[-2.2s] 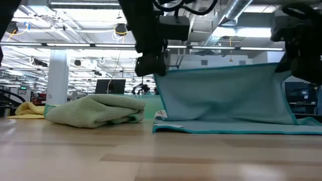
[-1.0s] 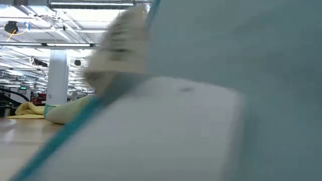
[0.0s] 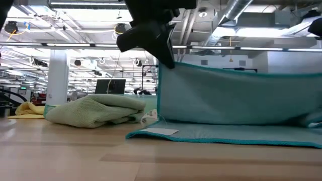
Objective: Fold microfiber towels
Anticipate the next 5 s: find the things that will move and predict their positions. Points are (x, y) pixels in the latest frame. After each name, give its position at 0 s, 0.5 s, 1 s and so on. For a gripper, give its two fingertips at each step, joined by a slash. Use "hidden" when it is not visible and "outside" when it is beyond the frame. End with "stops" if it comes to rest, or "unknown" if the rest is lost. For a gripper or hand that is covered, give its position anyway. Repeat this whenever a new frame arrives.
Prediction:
teal-edged microfiber towel: (236, 111) (236, 94) (234, 85) (228, 108) (228, 116) (233, 112) (231, 114) (230, 116) (224, 119) (221, 122) (222, 128)
robot's left gripper: (172, 68)/(172, 68) (176, 46)/(176, 46) (171, 40)/(171, 40) (163, 70)/(163, 70) (166, 99)/(166, 99) (161, 81)/(161, 81) (158, 90)/(158, 90) (158, 92)/(158, 92) (161, 91)/(161, 91) (166, 88)/(166, 88) (161, 79)/(156, 82)
robot's right gripper: outside (295, 55)/(295, 55) outside (275, 79)/(275, 79) (298, 96)/(298, 95) outside outside outside outside outside outside

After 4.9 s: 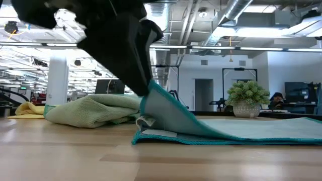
teal-edged microfiber towel: (221, 128) (225, 130) (222, 130) (219, 131) (216, 131) (221, 131) (226, 131) (229, 131) stops
light green waffle towel: (95, 111) (95, 111) (94, 111) (93, 111) (93, 111) (89, 111) (85, 111) (83, 111) (85, 111) (82, 111) (80, 111)
robot's left gripper: (152, 91)/(146, 93) (177, 88)/(175, 89) (147, 129)/(147, 129) (139, 131)/(139, 131) (166, 107)/(166, 107) (156, 120)/(156, 120) (142, 120)/(142, 120) (148, 107)/(148, 107) (141, 122)/(141, 122) (154, 119)/(154, 119) (152, 120)/(152, 120)
robot's right gripper: outside outside outside outside outside outside (299, 123)/(298, 123) (278, 113)/(278, 112) (307, 124)/(306, 124) outside outside

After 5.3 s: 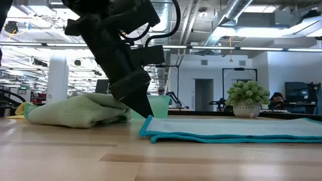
teal-edged microfiber towel: (231, 130) (232, 130) (234, 130) (235, 130) (235, 130) (236, 130) (237, 130) (239, 131) (240, 131) (243, 131) (244, 131)
robot's left gripper: (152, 120)/(152, 120) (152, 119)/(152, 119) (154, 117)/(155, 119) (159, 112)/(161, 115) (159, 112)/(161, 115) (158, 111)/(161, 116) (158, 111)/(161, 116) (159, 101)/(163, 107) (167, 100)/(171, 105) (169, 101)/(172, 105) (179, 103)/(182, 103)

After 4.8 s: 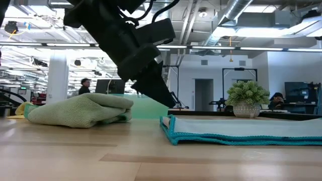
teal-edged microfiber towel: (244, 131) (244, 131) (244, 131) (244, 132) (243, 134) (240, 135) (240, 134) (235, 134) (234, 134) (233, 134) (237, 130)
robot's left gripper: (171, 102)/(174, 106) (174, 111)/(171, 109) (196, 87)/(196, 84) (174, 135)/(172, 134) (197, 104)/(197, 102) (178, 137)/(177, 137) (181, 107)/(182, 108) (161, 131)/(161, 131) (180, 113)/(180, 114) (205, 86)/(203, 87) (209, 62)/(205, 64)
robot's right gripper: outside outside outside outside outside outside (289, 117)/(289, 117) (291, 124)/(290, 123) (272, 106)/(270, 106) outside outside

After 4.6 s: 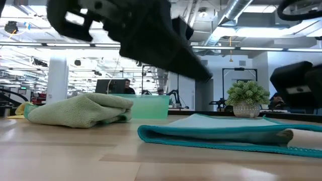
teal-edged microfiber towel: (233, 134) (238, 129) (258, 130) (263, 130) (268, 116) (272, 101) (259, 112) (251, 106) (261, 97) (256, 105) (252, 113)
robot's left gripper: (211, 78)/(209, 78) (208, 57)/(203, 60) (217, 116)/(211, 133) (209, 131)/(207, 134) (226, 112)/(226, 112) (228, 49)/(228, 49) (199, 91)/(199, 91) (192, 74)/(192, 74) (214, 32)/(214, 32) (213, 47)/(213, 47) (197, 90)/(197, 90)
robot's right gripper: outside outside outside outside outside outside (272, 89)/(271, 89) (282, 87)/(281, 87) outside outside (277, 98)/(277, 98)

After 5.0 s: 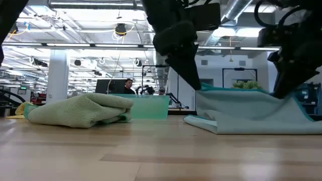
teal-edged microfiber towel: (252, 113) (251, 110) (249, 118) stops
robot's left gripper: (197, 90)/(197, 90) (205, 74)/(205, 74) (190, 101)/(190, 101) (190, 103)/(190, 103) (185, 103)/(187, 105) (193, 107)/(194, 109) (193, 111)/(193, 112) (195, 108)/(195, 108) (195, 107)/(195, 108) (194, 113)/(195, 114) (200, 96)/(200, 96)
robot's right gripper: (277, 98)/(277, 98) (274, 97)/(273, 97) (262, 100)/(262, 100) (263, 112)/(262, 111) (254, 110)/(253, 107) (253, 110)/(252, 103) (254, 110)/(253, 104) (257, 111)/(255, 105) (261, 111)/(258, 105) stops

